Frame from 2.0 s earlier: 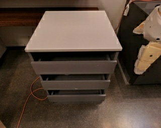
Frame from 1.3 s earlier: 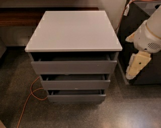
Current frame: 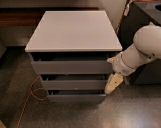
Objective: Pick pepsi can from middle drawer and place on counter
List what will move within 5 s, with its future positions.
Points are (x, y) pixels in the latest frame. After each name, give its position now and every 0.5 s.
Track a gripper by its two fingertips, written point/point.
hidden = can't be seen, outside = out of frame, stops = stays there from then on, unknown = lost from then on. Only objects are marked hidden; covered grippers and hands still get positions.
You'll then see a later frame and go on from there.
robot gripper: (107, 60)/(107, 93) (102, 65)/(101, 95) (95, 71)/(95, 99) (91, 74)/(91, 101) (89, 77)/(89, 102) (88, 79)/(90, 103) (89, 76)/(90, 99) (89, 75)/(90, 96) (89, 75)/(88, 95) (88, 75)/(87, 92) (88, 78)/(87, 88)

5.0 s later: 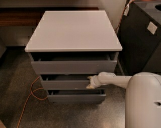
gray drawer: (75, 72) (75, 74) (75, 74) (75, 75) (75, 77) stops
white bowl: (67, 70) (67, 71) (67, 71) (67, 72) (66, 74) (66, 75) stops
robot gripper: (88, 78)/(87, 88) (88, 80)/(87, 87) (88, 81)/(87, 88) (87, 83)/(87, 89) (87, 85)/(86, 91) (87, 86)/(86, 92) (87, 86)/(86, 93) (87, 86)/(86, 93) (87, 86)/(86, 93) (86, 85)/(86, 95) (88, 80)/(87, 102)

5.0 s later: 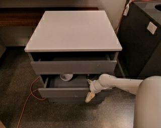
gray drawer: (75, 79) (75, 79) (75, 80) (75, 81) (75, 82) (75, 83) (75, 84) stops
white bowl: (66, 76) (66, 76) (66, 77) (66, 78) (66, 79) (66, 80) (66, 81) stops
blue pepsi can: (89, 73) (89, 74) (90, 74) (90, 76) (90, 77) (90, 78) (90, 79) stops
robot gripper: (88, 80)/(87, 102) (86, 84)/(85, 99) (85, 88)/(84, 94) (85, 89)/(84, 96) (85, 91)/(84, 98) (85, 92)/(84, 99) (84, 93)/(84, 101) (84, 94)/(83, 102) stops

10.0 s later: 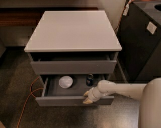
gray drawer: (75, 86) (75, 86) (75, 86) (75, 86) (75, 86) (75, 86) (75, 87) (75, 88) (75, 88) (75, 89) (75, 91)
white bowl: (66, 82) (66, 82) (66, 82) (66, 82) (66, 82) (66, 82) (66, 83) (66, 84) (66, 85) (66, 86) (65, 87)
blue pepsi can: (90, 80) (90, 80) (90, 80) (90, 80) (90, 80) (90, 80) (90, 81) (90, 82) (90, 83) (90, 83) (90, 85)
robot gripper: (84, 95)/(83, 102) (84, 95)/(83, 104) (83, 94)/(83, 107) (84, 90)/(84, 110) (82, 93)/(82, 105) (81, 95)/(81, 101) (81, 96)/(80, 103) (81, 97)/(80, 104) (80, 98)/(80, 104) (80, 99)/(80, 106) (80, 102)/(80, 108)

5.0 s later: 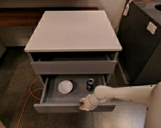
robot gripper: (80, 102)/(80, 108) (79, 104)/(79, 111) (79, 104)/(79, 111) (80, 101)/(79, 111) (82, 92)/(81, 112) (86, 84)/(83, 110) (93, 78)/(87, 103) (97, 77)/(89, 99) (100, 75)/(92, 95) (100, 75)/(91, 93) (98, 75)/(89, 93)

